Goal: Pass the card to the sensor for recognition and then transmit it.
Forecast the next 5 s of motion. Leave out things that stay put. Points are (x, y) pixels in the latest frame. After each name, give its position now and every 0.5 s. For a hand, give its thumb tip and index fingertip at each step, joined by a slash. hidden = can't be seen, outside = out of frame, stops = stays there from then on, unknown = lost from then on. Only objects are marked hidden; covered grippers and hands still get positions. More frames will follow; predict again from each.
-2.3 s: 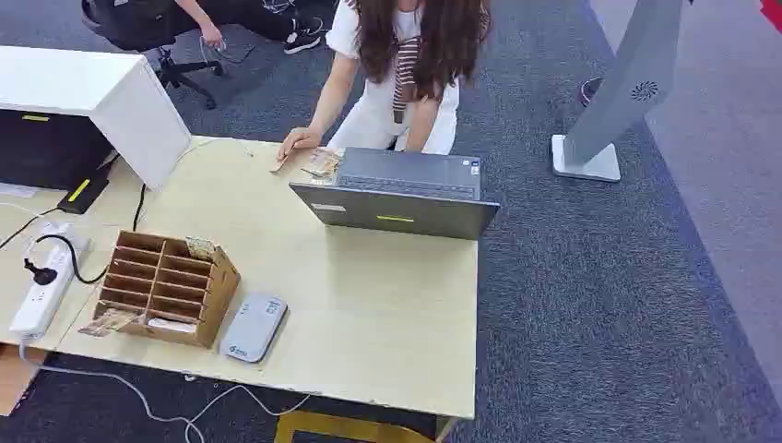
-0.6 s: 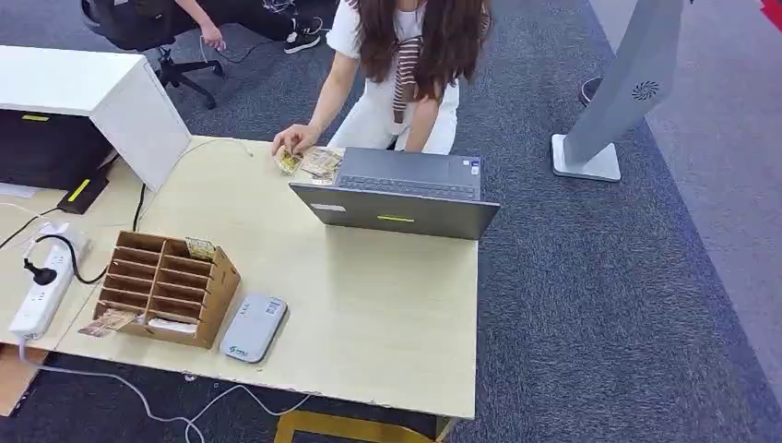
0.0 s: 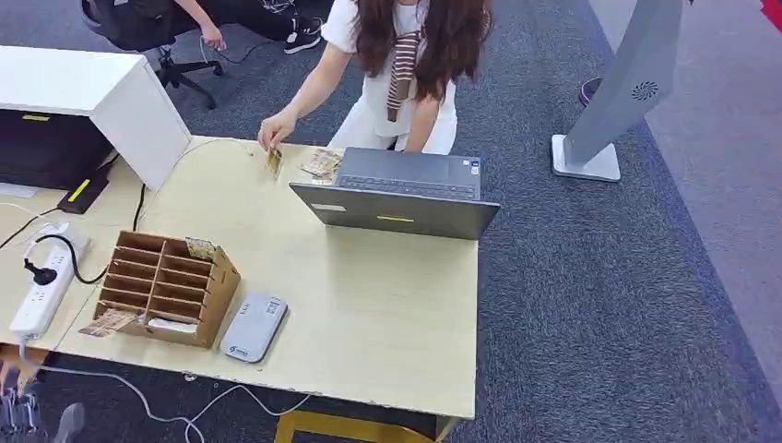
yellow patterned card: (274, 160) (231, 149) (196, 152) (175, 160) (169, 165) (180, 171) (204, 206) (231, 264) (236, 295) (232, 312) (226, 316)
robot hand: (77, 406)/(31, 382) (100, 322)/(9, 308) (137, 208)/(84, 154) (158, 166)/(145, 85) (164, 178)/(154, 112) (175, 178)/(168, 145) (197, 209)/(195, 196) (224, 267)/(226, 254) (230, 296)/(233, 280) (227, 314)/(233, 297) (222, 317)/(229, 299)
human hand on the right: (274, 147)/(268, 149) (234, 134)/(222, 136) (206, 137)/(192, 139) (185, 146)/(172, 147) (187, 152)/(175, 154) (224, 157)/(214, 162) (263, 163)/(255, 168) (290, 168)/(282, 171) stops

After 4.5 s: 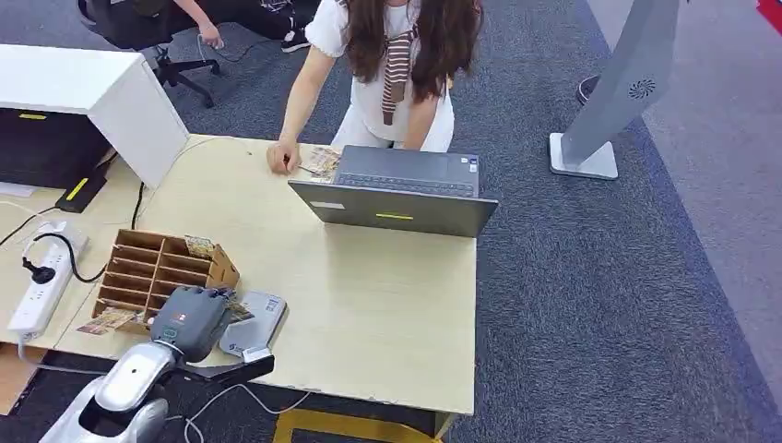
yellow patterned card: (232, 312) (226, 316) (240, 285) (234, 225) (195, 178) (188, 157) (238, 157) (287, 157) stops
robot hand: (227, 314)/(233, 297) (222, 317)/(229, 299) (235, 287)/(242, 273) (228, 229)/(232, 216) (188, 183)/(189, 169) (168, 169)/(165, 145) (187, 186)/(178, 137) (207, 203)/(191, 130) (225, 290)/(216, 218) (190, 354)/(178, 280) (148, 360)/(133, 291)
human hand on the right: (291, 166)/(282, 170) (291, 166)/(282, 170) (281, 161)/(280, 167) (246, 178)/(254, 189) (202, 171)/(203, 185) (196, 150)/(189, 161) (245, 147)/(237, 153) (295, 144)/(285, 144) stops
human hand on the left: (221, 42)/(216, 48) (223, 43)/(218, 49) (224, 43)/(219, 49) (225, 41)/(220, 47) (233, 25)/(230, 34) (241, 11)/(240, 22) outside outside outside outside outside

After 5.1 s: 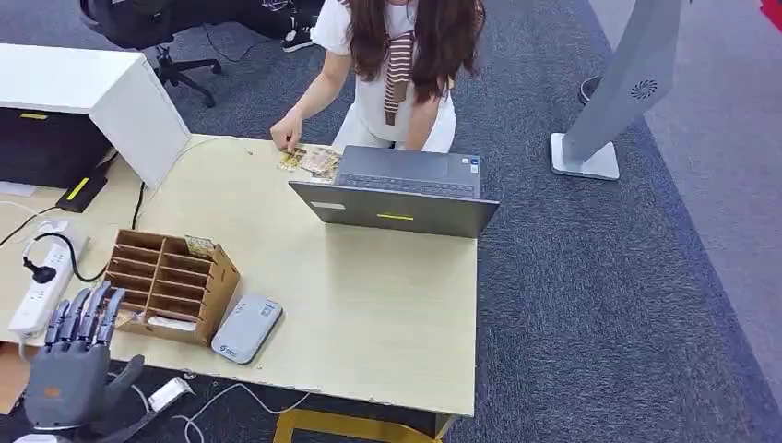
tan patterned card: (106, 322) (106, 322) (106, 322) (106, 322) (106, 322) (106, 322) (106, 322) (106, 322) (107, 321) (113, 318) (116, 309)
robot hand: (139, 359)/(123, 290) (105, 361)/(84, 292) (101, 352)/(79, 284) (96, 352)/(73, 282) (97, 350)/(74, 280) (106, 346)/(85, 277) (113, 343)/(93, 274) (109, 341)/(91, 279) (102, 333)/(96, 298) (97, 321)/(97, 310) (97, 310)/(97, 299)
human hand on the right: (291, 149)/(283, 148) (293, 149)/(285, 148) (293, 151)/(285, 148) (293, 151)/(285, 148) (293, 151)/(285, 148) (293, 151)/(285, 148) (293, 151)/(285, 148) (293, 151)/(285, 148) (293, 151)/(285, 148) (292, 150)/(284, 148) (273, 140)/(269, 144)

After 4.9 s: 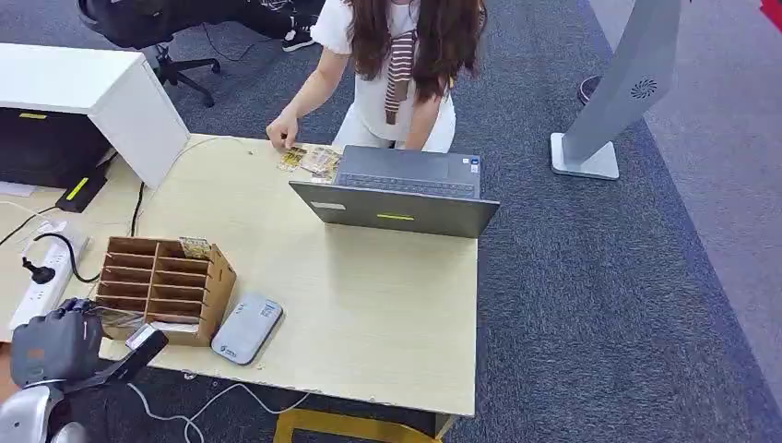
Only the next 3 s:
tan patterned card: (115, 317) (119, 275) (111, 228) (120, 173) (129, 177) hidden hidden
wooden slotted organizer: (162, 290) (165, 289) (165, 289) (165, 289) (165, 289) (174, 278) (183, 267)
robot hand: (98, 318)/(96, 306) (94, 279)/(100, 269) (96, 231)/(103, 221) (103, 176)/(101, 164) (114, 184)/(114, 170) (134, 206)/(106, 165) (155, 228)/(98, 160)
human hand on the right: (288, 146)/(280, 148) (213, 115)/(224, 130) (162, 130)/(159, 173) (134, 155)/(133, 174) (147, 171)/(141, 180) (177, 193)/(167, 203) (208, 215)/(194, 225)

